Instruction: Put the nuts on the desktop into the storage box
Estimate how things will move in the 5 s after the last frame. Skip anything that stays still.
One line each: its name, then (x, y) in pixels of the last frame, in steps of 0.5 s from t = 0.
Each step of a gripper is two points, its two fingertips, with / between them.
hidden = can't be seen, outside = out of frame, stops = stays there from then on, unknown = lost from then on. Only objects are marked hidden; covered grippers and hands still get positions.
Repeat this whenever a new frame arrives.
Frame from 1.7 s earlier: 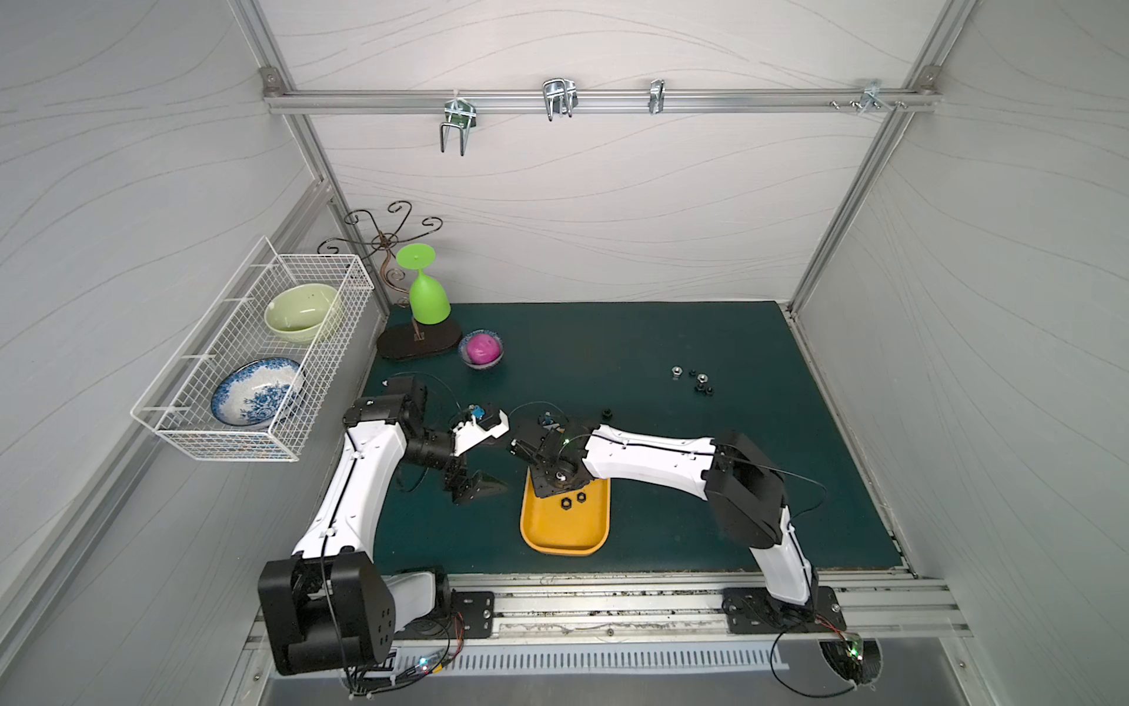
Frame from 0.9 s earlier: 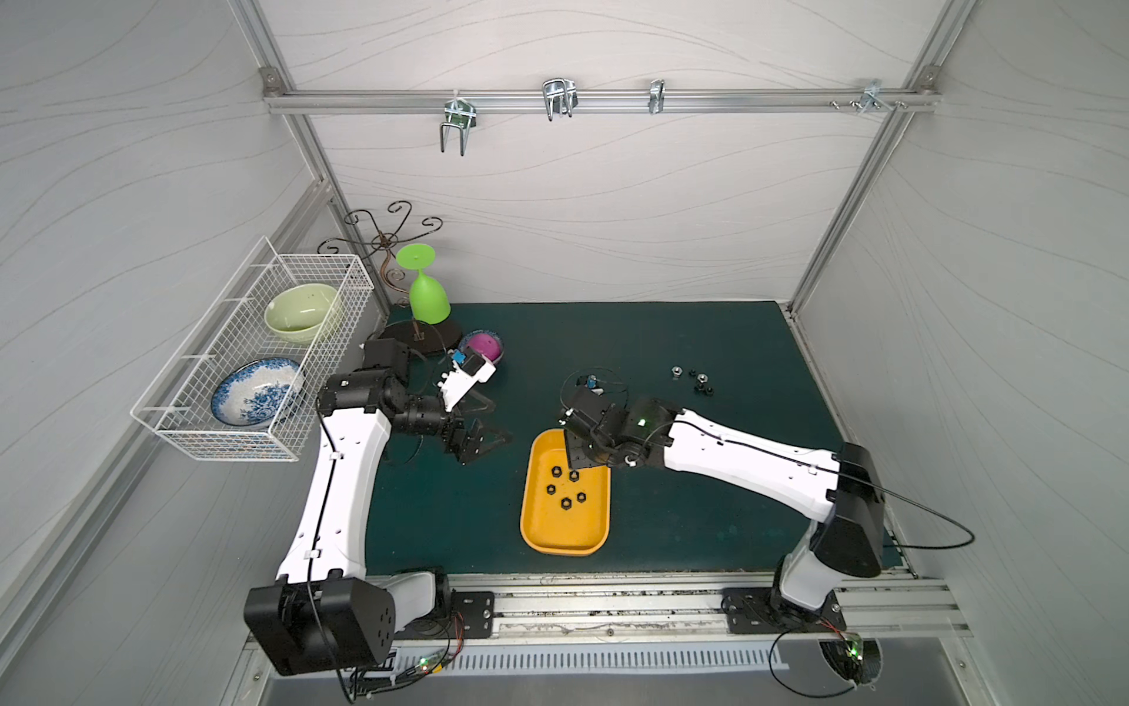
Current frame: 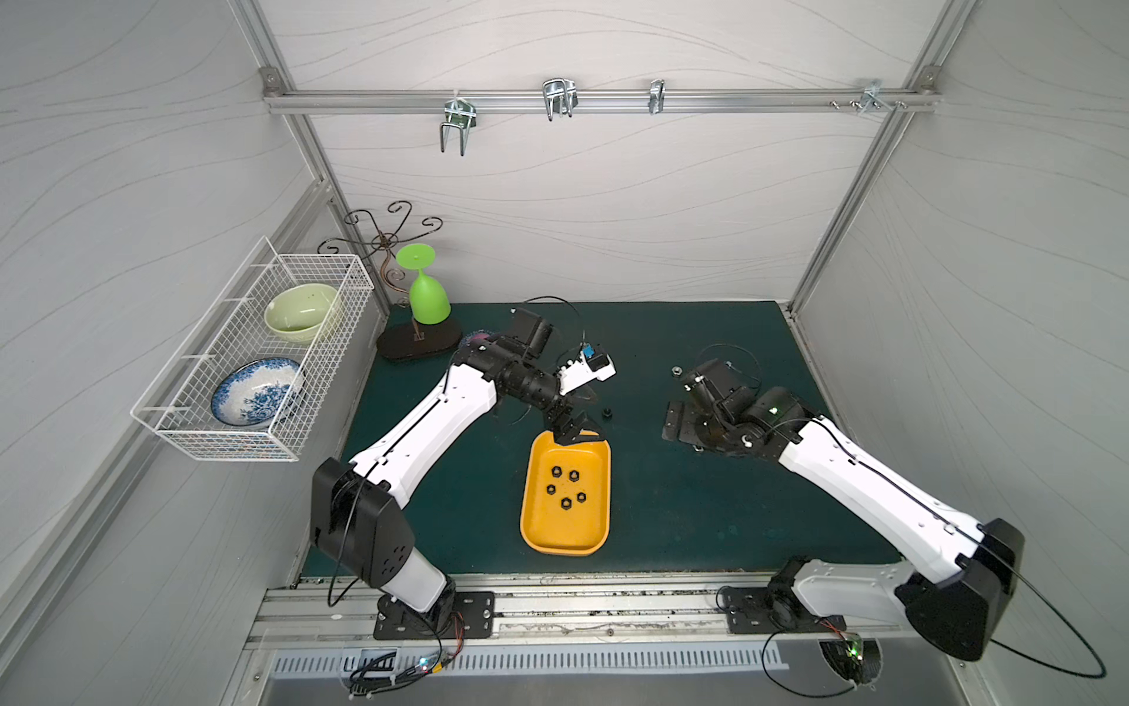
robot's left gripper: (598, 399)/(605, 437) (642, 407)/(641, 447) (655, 400)/(664, 439) (647, 420)/(663, 458) (646, 429)/(665, 467) (647, 426)/(667, 464) (647, 427)/(667, 465) (648, 425)/(663, 465) (644, 397)/(656, 441) (599, 388)/(607, 434) (561, 400)/(568, 446)
robot's right gripper: (666, 427)/(714, 434) (700, 445)/(747, 463) (699, 452)/(742, 474) (697, 450)/(733, 473) (688, 439)/(718, 460) (686, 443)/(704, 452) (690, 446)/(700, 449) (691, 425)/(702, 429) (673, 415)/(684, 419) (642, 419)/(653, 421) (602, 425)/(613, 424)

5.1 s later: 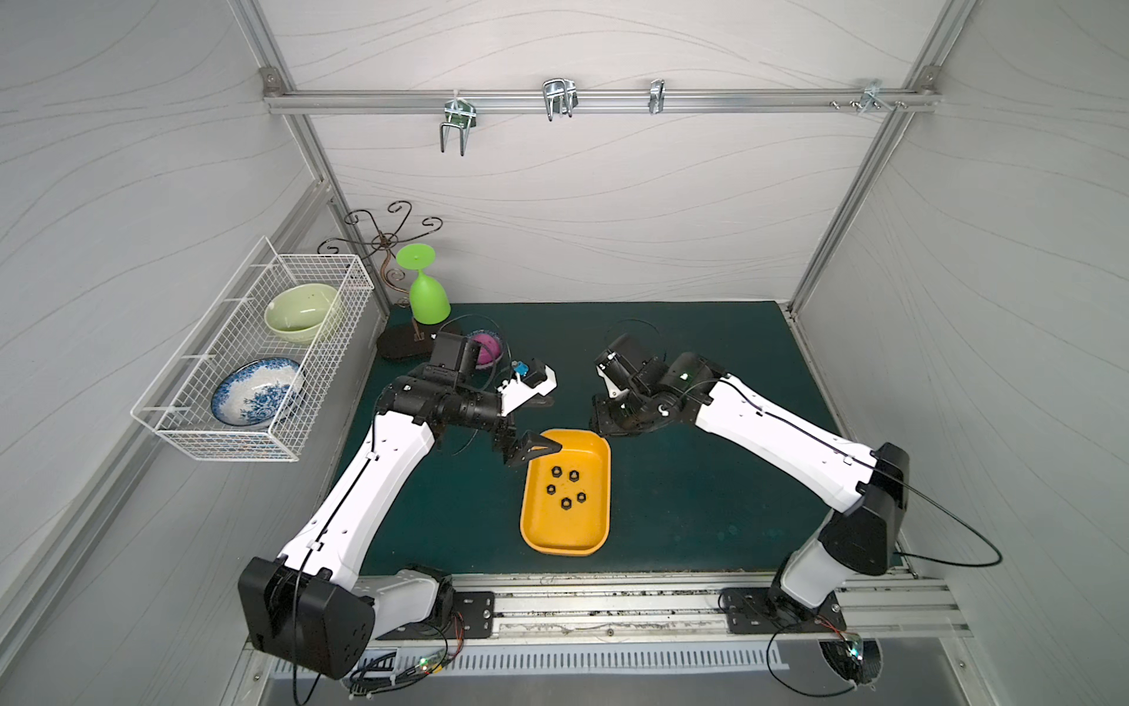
robot's left gripper: (553, 401)/(560, 447) (527, 412)/(535, 455) (514, 428)/(524, 468) (513, 432)/(524, 471) (512, 432)/(525, 469) (513, 434)/(526, 470) (513, 434)/(526, 470) (512, 434)/(525, 470) (509, 407)/(524, 444) (506, 382)/(529, 404) (527, 375)/(556, 387)
robot's right gripper: (591, 429)/(602, 428) (567, 448)/(578, 445) (564, 453)/(574, 449) (573, 465)/(583, 463) (580, 471)/(590, 470) (586, 475)/(597, 475) (585, 471)/(599, 471) (582, 464)/(601, 464) (580, 436)/(611, 436) (595, 428)/(642, 423) (625, 427)/(672, 414)

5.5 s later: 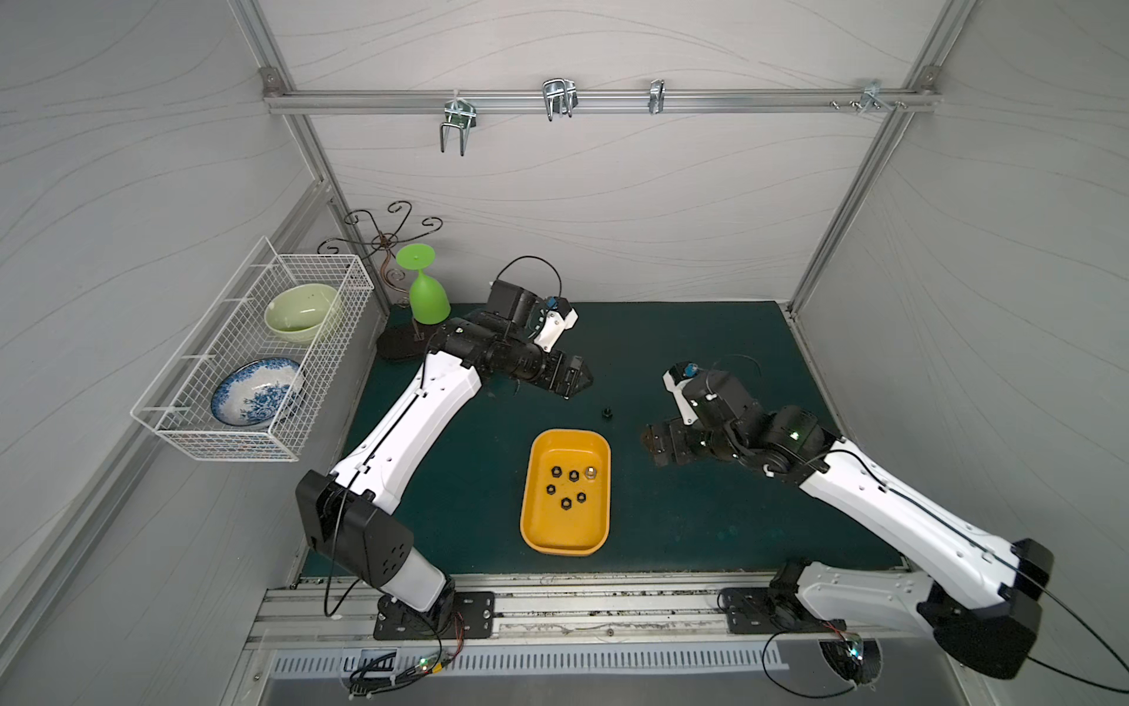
robot's left gripper: (556, 367)/(591, 382) (589, 371)/(624, 393) (594, 390)/(625, 411) (598, 400)/(625, 419) (598, 410)/(625, 426) (602, 409)/(622, 421) (605, 410)/(614, 416) (606, 410)/(614, 416) (609, 390)/(617, 396) (596, 390)/(603, 397) (575, 414)/(583, 422)
robot's right gripper: (643, 442)/(686, 424) (669, 466)/(707, 450) (666, 477)/(702, 460) (658, 480)/(693, 461) (654, 476)/(686, 450) (655, 468)/(689, 442) (657, 467)/(691, 442) (654, 467)/(688, 441) (647, 443)/(679, 417) (638, 445)/(669, 421) (611, 485)/(640, 457)

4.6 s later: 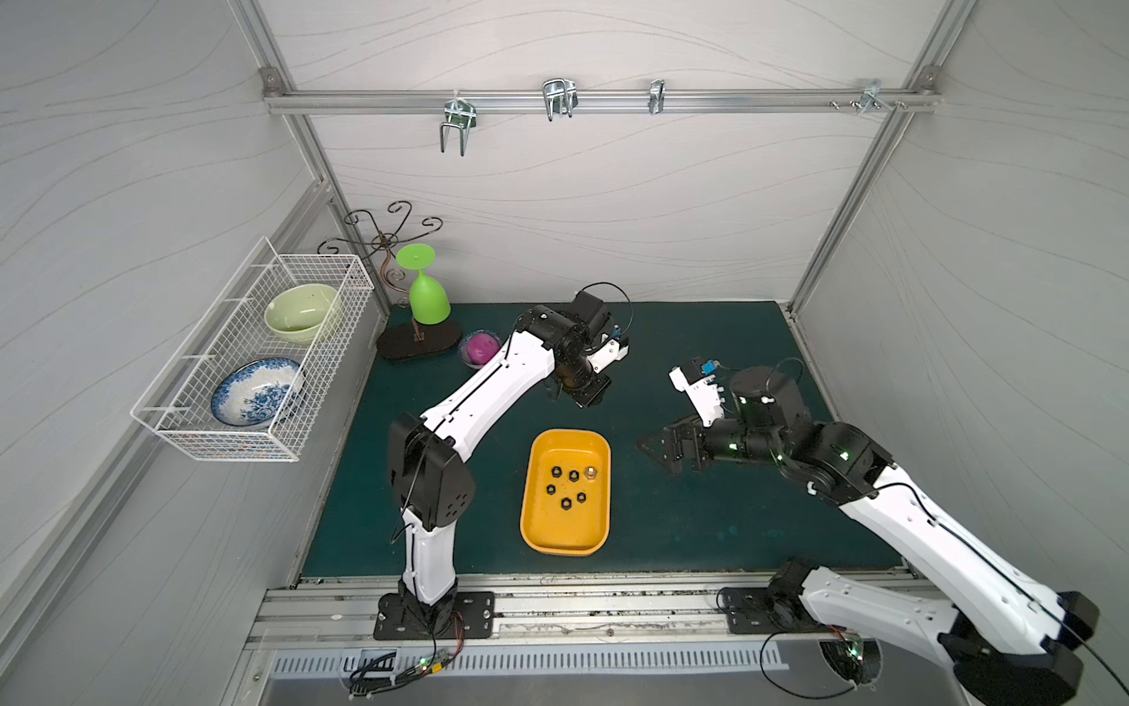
robot's left gripper: (592, 394)/(599, 401) (570, 423)/(578, 431) (557, 452)/(563, 460) (560, 455)/(566, 463) (565, 457)/(571, 465) (568, 456)/(574, 464) (568, 455)/(575, 464) (567, 453)/(577, 464) (564, 438)/(577, 453) (522, 400)/(553, 428) (488, 434)/(522, 467)
robot's right gripper: (637, 448)/(667, 426) (607, 495)/(635, 464) (602, 519)/(626, 477) (596, 510)/(623, 469) (595, 504)/(624, 462) (591, 510)/(616, 463) (586, 510)/(613, 465) (586, 516)/(612, 471) (586, 518)/(613, 471) (580, 500)/(609, 451) (597, 486)/(635, 452)

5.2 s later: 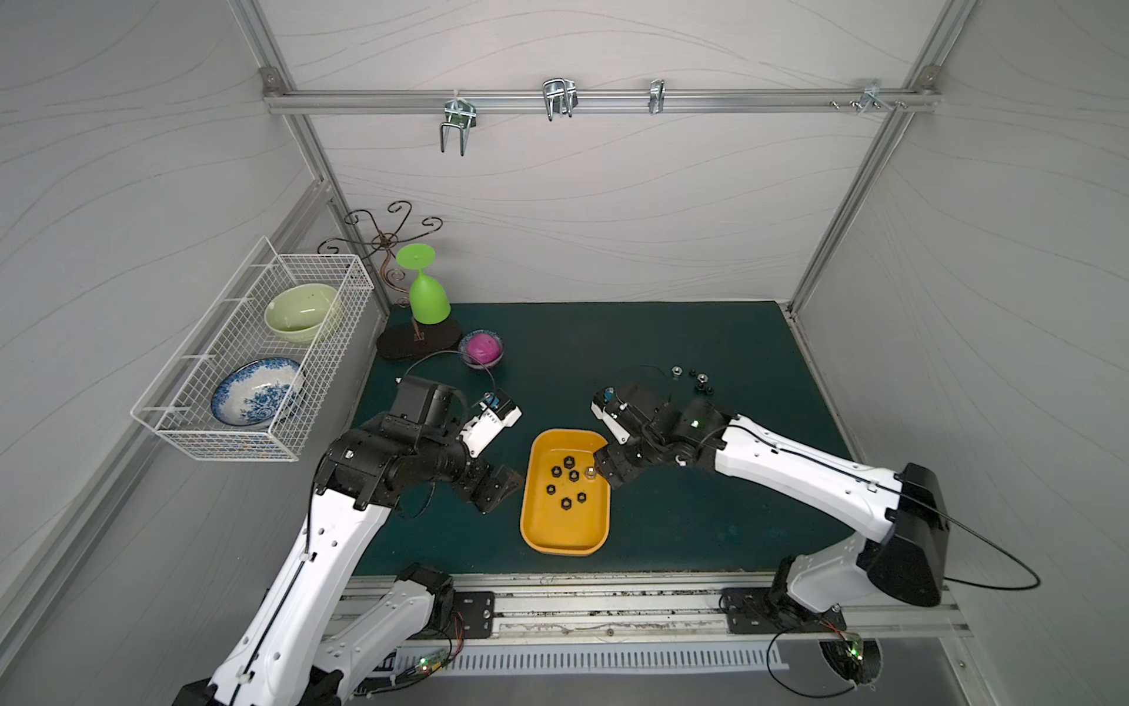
yellow storage box: (566, 492) (566, 492) (563, 492) (558, 492) (601, 494) (630, 494) (617, 469) (597, 417) (595, 391) stops
silver nut: (591, 471) (591, 471) (589, 474) (592, 489) (633, 507) (659, 518) (645, 493) (621, 438) (618, 411) stops
large black nut: (568, 462) (568, 462) (568, 463) (580, 469) (633, 485) (666, 494) (652, 472) (629, 423) (625, 396) stops
robot's left gripper: (491, 444)/(522, 481) (504, 470)/(523, 515) (506, 473)/(524, 515) (506, 472)/(525, 513) (508, 468)/(528, 507) (511, 465)/(531, 502) (512, 465)/(532, 501) (513, 463)/(534, 498) (515, 462)/(536, 495) (520, 434)/(544, 464) (547, 380)/(575, 406)
robot's right gripper: (599, 471)/(628, 446) (573, 444)/(592, 415) (563, 440)/(568, 429) (581, 448)/(582, 445) (651, 466)/(653, 465) (693, 478)/(696, 478) (676, 468)/(679, 468) (645, 409)/(648, 409) (641, 380)/(643, 380) (639, 369)/(662, 368) (696, 349)/(739, 348)

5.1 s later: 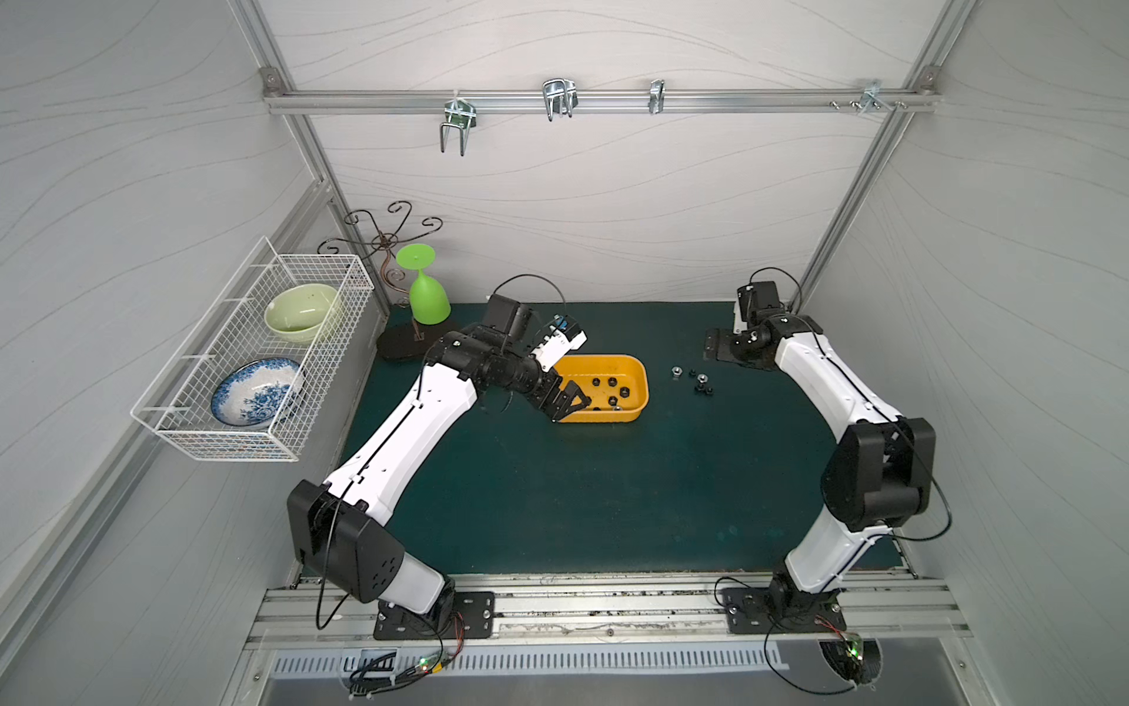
robot's left gripper: (559, 375)/(586, 403) (607, 358)/(632, 386) (616, 366)/(641, 391) (619, 367)/(642, 393) (618, 369)/(641, 395) (617, 371)/(640, 397) (611, 354)/(637, 382) (595, 340)/(622, 372) (546, 339)/(576, 367) (526, 362)/(554, 390) (519, 370)/(549, 395)
robot's right gripper: (707, 352)/(749, 355) (709, 375)/(741, 382) (669, 359)/(695, 362) (667, 370)/(690, 372) (669, 373)/(684, 374) (672, 372)/(681, 372) (674, 344)/(684, 343) (639, 355)/(649, 352) (608, 357)/(618, 354) (585, 370)/(595, 367) (571, 383)/(581, 380)

